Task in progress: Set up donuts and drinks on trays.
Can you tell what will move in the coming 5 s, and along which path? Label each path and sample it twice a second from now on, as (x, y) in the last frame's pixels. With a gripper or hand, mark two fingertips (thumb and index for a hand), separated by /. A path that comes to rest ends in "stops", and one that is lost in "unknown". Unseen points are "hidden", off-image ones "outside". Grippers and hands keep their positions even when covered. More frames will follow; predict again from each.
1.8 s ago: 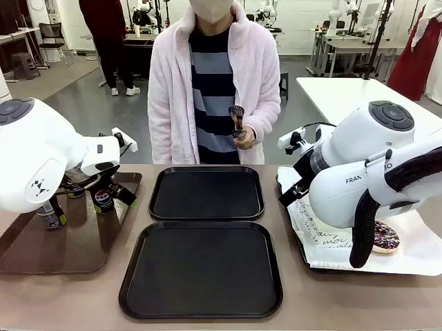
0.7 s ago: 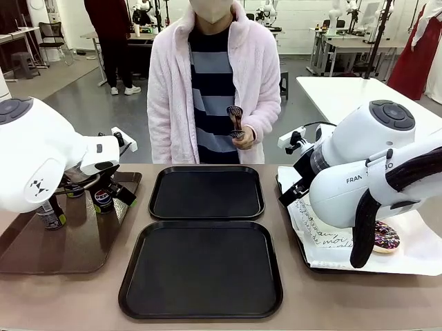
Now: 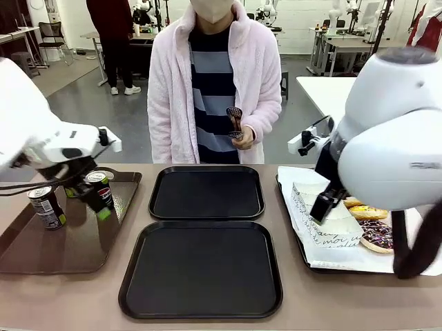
red glazed donut: hidden (350, 188) (350, 188) (350, 188) (350, 188) (350, 188) (350, 188) (350, 188) (350, 188) (350, 181) (345, 155)
metal tongs: (235, 125) (236, 126) (235, 126) (234, 126) (236, 127) (247, 131) (259, 135) (323, 143) (372, 151) (370, 153) (348, 146)
hand on the left: outside outside outside outside outside outside outside outside outside (203, 147)/(199, 153) (267, 162)/(267, 171)
hand on the right: (240, 132)/(232, 141) (240, 132)/(232, 141) (239, 132)/(231, 142) (239, 132)/(231, 142) (241, 132)/(233, 142) (253, 133)/(249, 144) (265, 133)/(264, 145) (326, 138)/(333, 147) (370, 145)/(382, 152) (371, 146)/(382, 152) (344, 140)/(354, 147)
robot's left gripper: (106, 215)/(88, 197) (81, 208)/(64, 188) (61, 190)/(49, 186) outside outside outside outside outside outside outside outside
robot's right gripper: (338, 198)/(315, 220) (356, 193)/(333, 220) (383, 191)/(362, 193) outside outside outside stops

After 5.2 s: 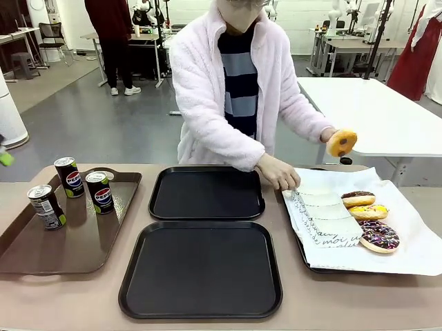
black Pepsi can: (46, 207) (46, 207) (46, 207) (46, 207) (46, 207) (46, 207) (46, 207) (46, 207) (46, 207) (43, 204) (28, 191)
red glazed donut: (342, 143) (297, 127) (221, 126) (208, 145) (216, 202) (229, 247) (236, 266) (238, 270) stops
white paper box with lettering: (315, 194) (257, 162) (199, 158) (204, 161) (220, 215) (233, 259) (240, 274) stops
metal tongs: (336, 143) (307, 132) (250, 129) (244, 131) (249, 134) (254, 135) (255, 136) (251, 137) (245, 137) (252, 139) (313, 148)
hand on the left: (296, 177)/(298, 186) (242, 148)/(246, 162) (185, 143)/(188, 157) (188, 147)/(191, 160) (200, 195)/(205, 213) (196, 206)/(198, 222) (176, 172)/(175, 179) (168, 158)/(166, 163) (164, 149)/(162, 154) (162, 142)/(160, 146) (171, 139)/(169, 143)
hand on the right: (327, 139)/(336, 146) (312, 132)/(311, 143) (264, 128)/(262, 137) (255, 131)/(256, 140) (253, 133)/(251, 142) (255, 134)/(249, 144) (257, 135)/(249, 146) (253, 136)/(245, 147) (247, 137)/(240, 147) (255, 138)/(251, 148) (315, 141)/(322, 151)
robot's left gripper: (3, 162)/outside (49, 186)/(13, 185) (48, 190)/(11, 188) (50, 190)/(14, 188) (54, 189)/(19, 187) (57, 195)/(23, 194) (61, 200)/(28, 199) (61, 203)/(28, 203) (57, 207)/(36, 207) (57, 207)/(36, 207) (49, 197)/(27, 196)

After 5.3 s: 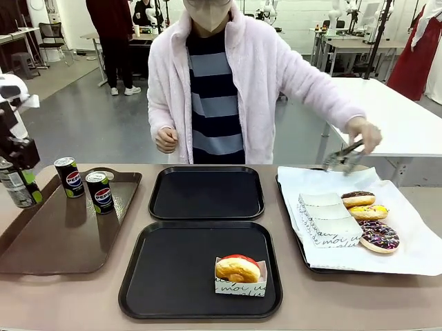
black Pepsi can: (19, 183) (14, 182) (34, 190) (86, 211) (145, 235) (162, 236) (164, 238) stops
chocolate glazed donut: (358, 200) (356, 200) (354, 172) (336, 151) (309, 139) (291, 129) (254, 128) (214, 150) (211, 161) (228, 181) (241, 195)
white paper box with lettering: (321, 207) (321, 207) (321, 207) (321, 207) (317, 201) (281, 173) (210, 165) (209, 165) (208, 172) (226, 190) (239, 202)
metal tongs: (349, 154) (380, 164) (372, 154) (341, 147) (304, 146) (291, 139) (268, 135) (249, 140) (260, 132) stops
hand on the left: (177, 137)/(175, 142) (178, 134)/(175, 140) (191, 137)/(190, 144) (240, 159)/(244, 168) (293, 181)/(301, 194) (262, 164)/(268, 178) (196, 149)/(197, 160) (194, 150)/(193, 158) (190, 154)/(193, 166) (208, 175)/(212, 188) (215, 185)/(218, 196)
hand on the right: (351, 143)/(365, 152) (379, 157)/(389, 171) (369, 148)/(381, 158) (335, 141)/(346, 150) (297, 141)/(304, 151) (289, 139)/(289, 149) (274, 134)/(273, 145) (255, 135)/(253, 143) (263, 136)/(257, 146) (264, 135)/(259, 144) (260, 134)/(255, 143)
robot's left gripper: (30, 182)/(5, 181) (22, 178)/outside (30, 183)/(4, 181) (106, 219)/(84, 214) (159, 236)/(138, 228) (172, 240)/(153, 230) (175, 242)/(157, 232) (175, 245)/(156, 234) (180, 242)/(152, 226) (167, 231)/(136, 215) (87, 204)/(55, 190)

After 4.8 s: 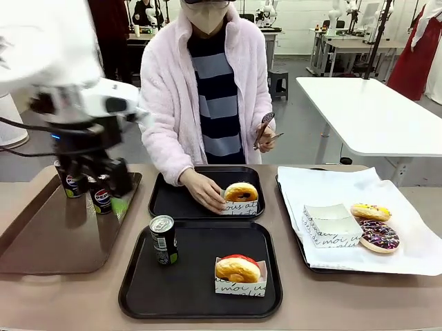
yellow glazed donut: (370, 212) (370, 212) (370, 212) (370, 212) (370, 212) (370, 212) (370, 212) (364, 200) (354, 180) (344, 160) (326, 145)
metal tongs: (266, 131) (258, 132) (250, 133) (242, 134) (269, 136) (332, 150) (389, 170) (392, 173) (369, 165) (346, 158) (321, 151)
hand on the left: (222, 191)/(226, 203) (203, 175)/(206, 185) (184, 160)/(185, 167) (165, 144)/(165, 149) (174, 142)/(174, 147) (184, 141)/(184, 147) (189, 141)/(189, 147) (195, 141)/(194, 148) (204, 142)/(202, 149) (212, 142)/(211, 150) (260, 153)/(264, 163)
hand on the right: (263, 134)/(259, 142) (256, 135)/(250, 144) (249, 137)/(241, 145) (242, 138)/(233, 147) (269, 134)/(270, 148) (331, 144)/(342, 157) (386, 160)/(400, 175) (387, 163)/(399, 177) (362, 156)/(373, 168) (337, 148)/(347, 158) (311, 143)/(319, 153)
robot's left gripper: (124, 212)/(92, 195) (49, 198)/(16, 189) (41, 190)/(8, 185) (42, 192)/(10, 186) (96, 159)/(65, 160) (116, 160)/(85, 160) (110, 171)/(80, 169) (110, 172)/(80, 169) (112, 172)/(82, 169) (114, 179)/(84, 177) (116, 185)/(86, 183)

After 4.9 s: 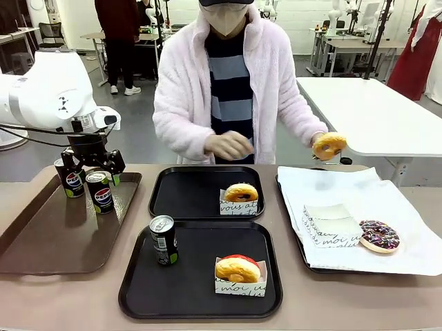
black Pepsi can: (100, 192) (100, 192) (100, 192) (100, 194) (90, 185) (79, 176) (80, 175) (96, 171) (122, 167) (144, 162) (151, 157)
yellow glazed donut: (329, 146) (314, 143) (307, 137) (276, 130) (233, 132) (202, 137) (201, 145) (216, 153) (229, 164) (240, 173) (240, 173)
white paper box with lettering: (328, 219) (328, 219) (308, 169) (215, 156) (199, 153) (200, 152) (201, 154) (215, 163) (228, 172) (238, 179) (238, 179)
metal tongs: (324, 151) (308, 150) (303, 145) (283, 137) (257, 133) (238, 130) (240, 128) (263, 125) (260, 125) (255, 125) (243, 125)
hand on the left: (249, 141)/(252, 151) (306, 200)/(310, 210) (289, 159)/(293, 175) (201, 144)/(201, 157) (185, 141)/(185, 153) (185, 140)/(186, 153) (187, 142)/(187, 155) (197, 150)/(199, 162) (198, 151)/(198, 160) (193, 150)/(192, 157) (166, 143)/(164, 150)
hand on the right: (314, 143)/(322, 153) (299, 142)/(306, 154) (296, 139)/(301, 150) (286, 136)/(286, 149) (264, 130)/(262, 140) (244, 125)/(243, 134) (244, 125)/(243, 137) (263, 127)/(258, 140) (261, 127)/(256, 140) (257, 127)/(251, 140) (245, 127)/(239, 140)
robot's left gripper: (116, 184)/(86, 182) (116, 188)/(86, 187) (112, 191)/(90, 190) (106, 195)/(94, 194) (107, 193)/(87, 192) (89, 176)/(66, 176) (90, 177)/(67, 177) (107, 171)/(86, 170) (149, 163)/(129, 162) (154, 164)/(134, 164) (162, 157)/(143, 156)

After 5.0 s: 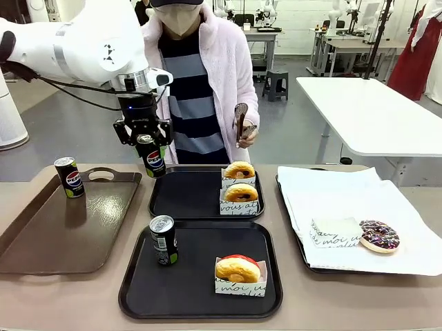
black Pepsi can: (151, 157) (168, 152) (175, 161) (143, 166) (112, 170) (93, 173) (93, 173) (104, 172) (131, 160) (151, 158) (161, 164)
chocolate sprinkle donut: (378, 236) (378, 236) (378, 236) (378, 236) (378, 236) (378, 236) (378, 236) (379, 238) (303, 157) (236, 126) (211, 126)
white paper box with lettering: (336, 233) (336, 233) (336, 233) (309, 203) (283, 173) (225, 142) (198, 131) (196, 131) (203, 136) (207, 137) (210, 139)
metal tongs: (243, 125) (247, 126) (267, 126) (278, 128) (290, 130) (303, 143) (344, 182) (361, 199) (313, 152) (266, 127) (251, 120)
hand on the left: (166, 143)/(164, 150) (158, 144)/(157, 150) (228, 133)/(225, 140) (236, 139)/(237, 148) (245, 144)/(248, 156) (209, 135)/(215, 147) (181, 123)/(188, 134) (179, 123)/(187, 134) (187, 126)/(194, 137) (192, 127)/(198, 137) (195, 129)/(201, 139)
hand on the right: (245, 127)/(239, 140) (249, 128)/(244, 141) (264, 127)/(259, 140) (273, 129)/(273, 141) (281, 131)/(288, 143) (293, 139)/(307, 151) (328, 169)/(346, 174) (343, 187)/(360, 193) (313, 149)/(318, 158) (273, 124)/(273, 134) (261, 118)/(259, 128)
robot's left gripper: (162, 157)/(143, 156) (180, 153)/(161, 153) (182, 164)/(164, 162) (104, 171)/(85, 164) (102, 176)/(83, 170) (101, 177)/(82, 171) (102, 177)/(82, 170) (110, 177)/(91, 171) (141, 162)/(123, 156) (162, 160)/(146, 156) (174, 166)/(158, 163)

